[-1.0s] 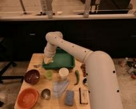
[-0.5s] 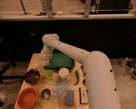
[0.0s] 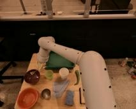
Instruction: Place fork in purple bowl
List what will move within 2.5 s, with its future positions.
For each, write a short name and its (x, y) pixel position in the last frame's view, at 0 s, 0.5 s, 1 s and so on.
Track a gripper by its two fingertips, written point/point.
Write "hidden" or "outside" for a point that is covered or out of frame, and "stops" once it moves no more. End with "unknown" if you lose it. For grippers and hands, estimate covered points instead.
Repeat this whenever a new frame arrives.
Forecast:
metal fork: (37, 71) (34, 73) (32, 74) (31, 74) (31, 74) (32, 76)
robot's right gripper: (40, 69)/(39, 68) (35, 72)/(35, 72) (33, 74)/(32, 73) (32, 74)/(31, 73) (35, 76)/(28, 71) (37, 77)/(26, 70)

